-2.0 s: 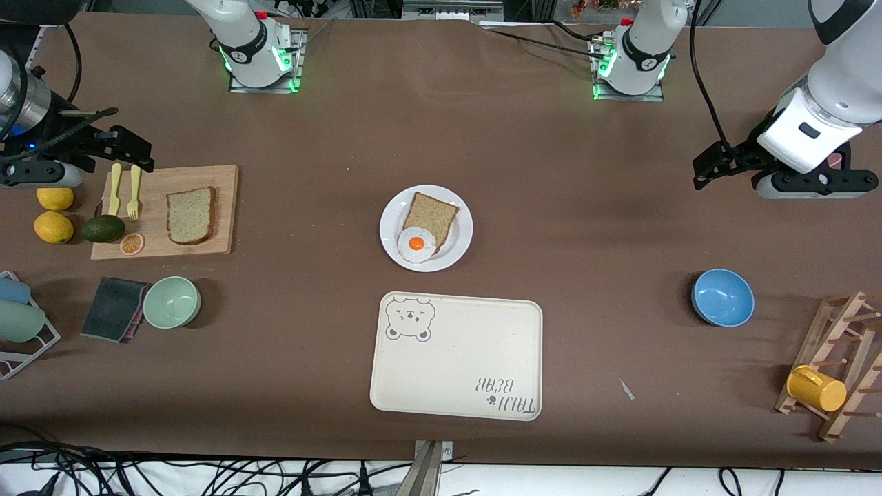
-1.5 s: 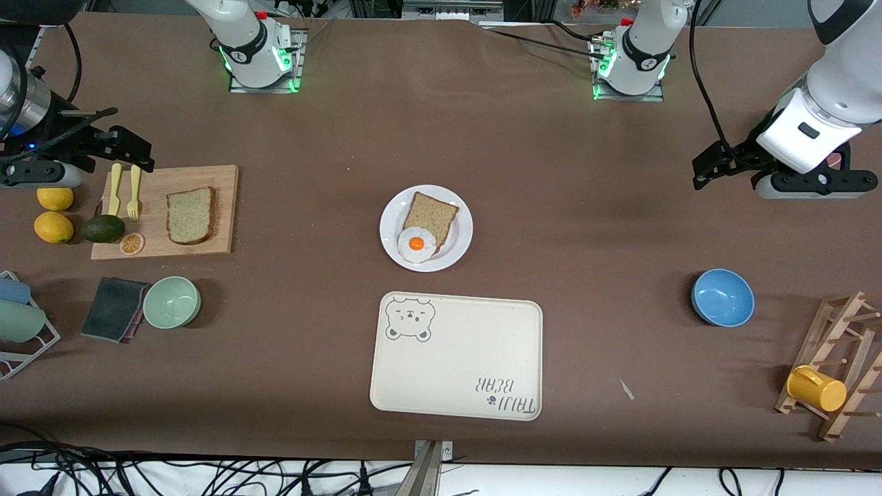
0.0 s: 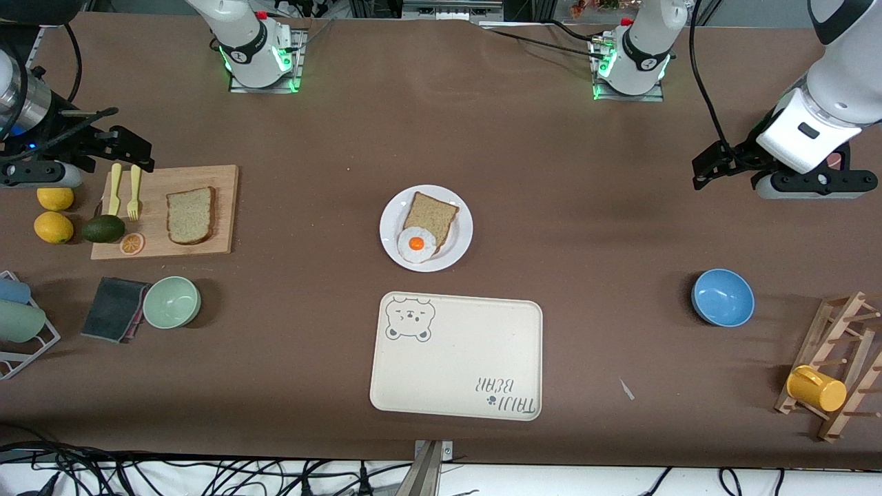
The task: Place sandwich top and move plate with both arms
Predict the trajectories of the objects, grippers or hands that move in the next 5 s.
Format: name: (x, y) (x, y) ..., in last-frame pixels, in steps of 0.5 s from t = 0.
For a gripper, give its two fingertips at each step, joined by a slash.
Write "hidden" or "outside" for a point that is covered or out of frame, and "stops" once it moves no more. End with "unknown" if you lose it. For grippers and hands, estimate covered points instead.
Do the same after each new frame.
robot's right gripper: (96, 168)/(149, 167) (97, 168)/(150, 167) (140, 191)/(192, 187) (167, 207)/(210, 205) (183, 199)/(223, 202) (187, 209)/(224, 212) (196, 213)/(217, 215) (201, 215)/(207, 216) (198, 208)/(201, 208) (240, 200)/(243, 200) (353, 186)/(356, 187)

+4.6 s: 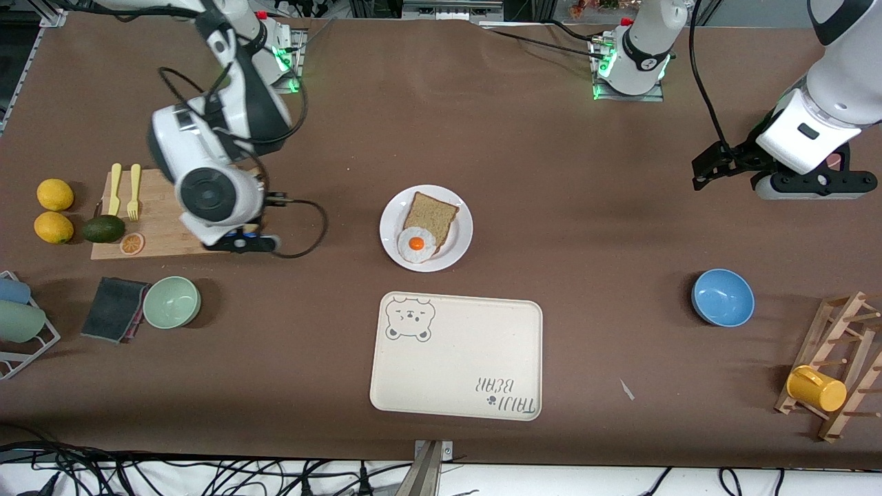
robot's left gripper: (696, 184)/(749, 185) (695, 184)/(748, 185) (694, 184)/(747, 185) (695, 184)/(748, 185) (693, 186)/(746, 188) (687, 185)/(741, 188) (625, 201)/(672, 209) (548, 239)/(580, 243) (515, 257)/(535, 266) (485, 248)/(499, 262) (466, 228)/(474, 241)
robot's right gripper: (256, 198)/(260, 198) (365, 189)/(368, 189) (417, 208)/(420, 209) (427, 212)/(430, 212) (429, 204)/(452, 206) (408, 212)/(446, 216) (328, 211)/(372, 216) (233, 195)/(280, 199) (128, 168)/(179, 167) (88, 153)/(141, 154) (93, 164)/(145, 164)

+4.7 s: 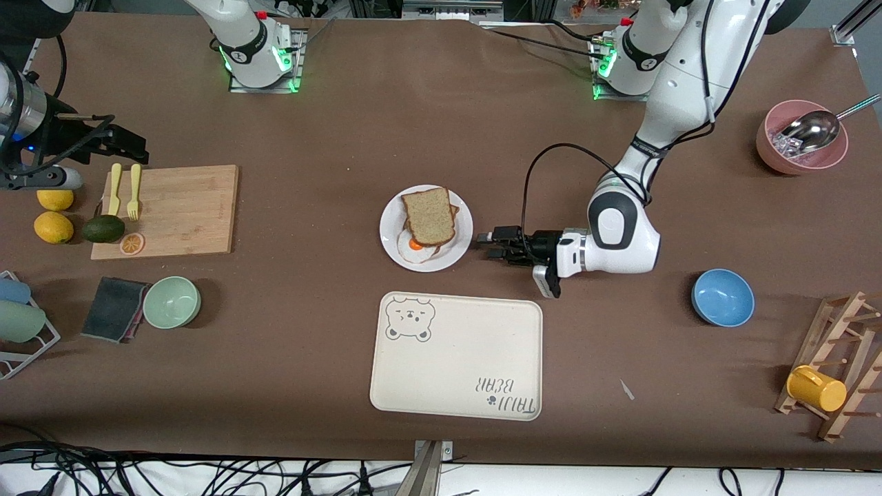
top bread slice: (429, 216) (429, 216) (429, 216) (430, 215) (434, 211) (439, 230) (458, 279) (465, 318) (461, 331) stops
white plate: (426, 227) (426, 227) (426, 227) (426, 227) (427, 226) (435, 245) (456, 295) (465, 335) (461, 347) stops
bottom bread slice: (430, 220) (430, 220) (430, 220) (431, 220) (434, 219) (440, 237) (460, 286) (466, 324) (461, 336) stops
fried egg: (416, 244) (416, 244) (416, 244) (415, 241) (413, 234) (421, 258) (445, 313) (455, 352) (452, 365) stops
robot's left gripper: (478, 239)/(487, 253) (464, 227)/(472, 239) (458, 225)/(467, 236) (460, 230)/(462, 233) (462, 232)/(463, 233) (471, 246)/(472, 247) (496, 289)/(497, 290) (502, 327)/(503, 327) (497, 337)/(498, 337) stops

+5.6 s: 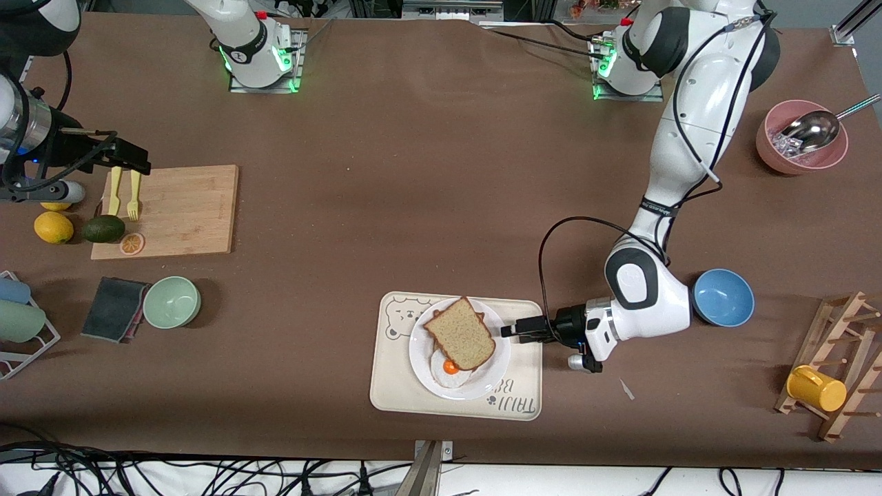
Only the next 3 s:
robot's left gripper: (501, 332)/(518, 338) (515, 314)/(542, 323) (551, 286)/(587, 298) (615, 236)/(664, 249) (674, 185)/(725, 192) (686, 169)/(738, 176) (688, 167)/(740, 174)

